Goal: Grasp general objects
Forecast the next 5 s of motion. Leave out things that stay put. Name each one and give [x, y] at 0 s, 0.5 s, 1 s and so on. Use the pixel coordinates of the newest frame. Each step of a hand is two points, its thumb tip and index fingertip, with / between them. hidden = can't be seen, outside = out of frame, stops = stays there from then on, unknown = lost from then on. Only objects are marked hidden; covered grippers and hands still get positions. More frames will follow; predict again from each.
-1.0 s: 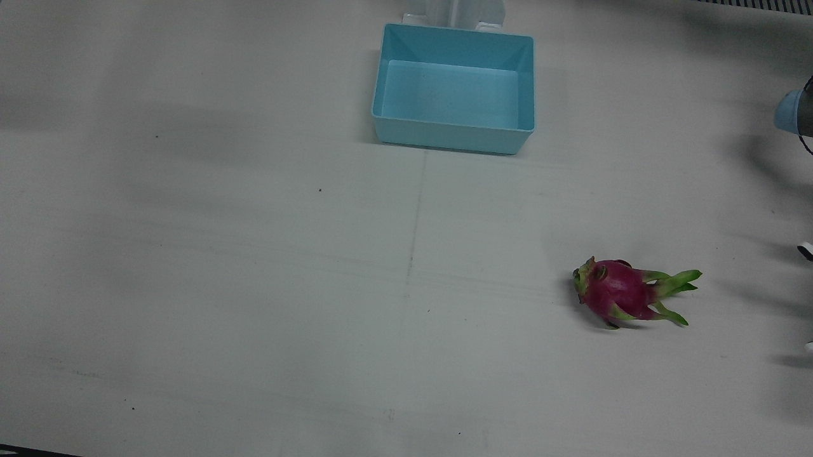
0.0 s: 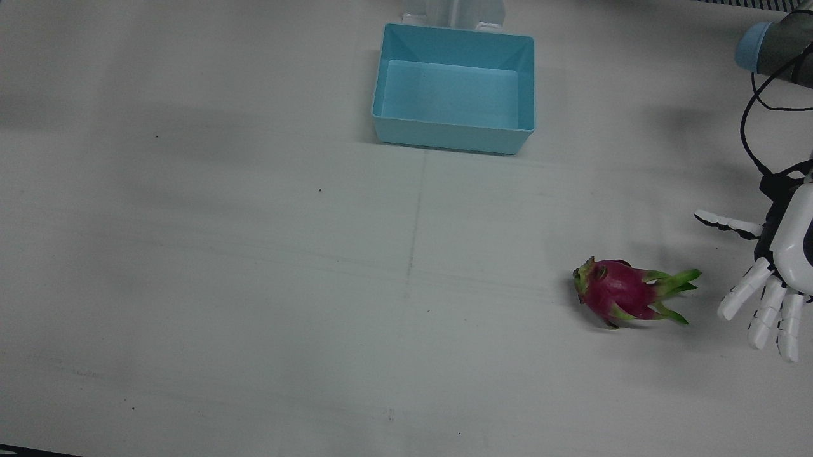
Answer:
pink dragon fruit: [624, 293] [624, 293] [622, 293] [614, 291] [606, 288] [598, 279] [590, 270] [590, 268] [583, 230] [572, 174] [561, 117]
white five-fingered robot hand: [695, 213]/[722, 316] [657, 211]/[670, 309] [622, 210]/[623, 305] [600, 219]/[596, 313] [577, 228]/[570, 322] [568, 234]/[567, 311] [560, 239]/[566, 299] [560, 242]/[569, 297] [555, 201]/[560, 257] [548, 139]/[545, 200] [540, 77]/[529, 143]

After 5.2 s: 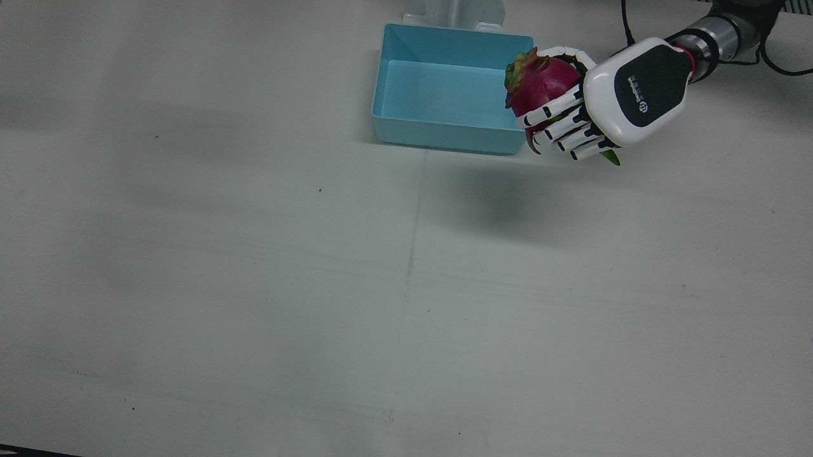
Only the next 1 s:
pink dragon fruit: [556, 96] [528, 56] [511, 30]
white five-fingered robot hand: [537, 55]/[523, 122] [522, 21]/[494, 76] [513, 0]/[476, 47]

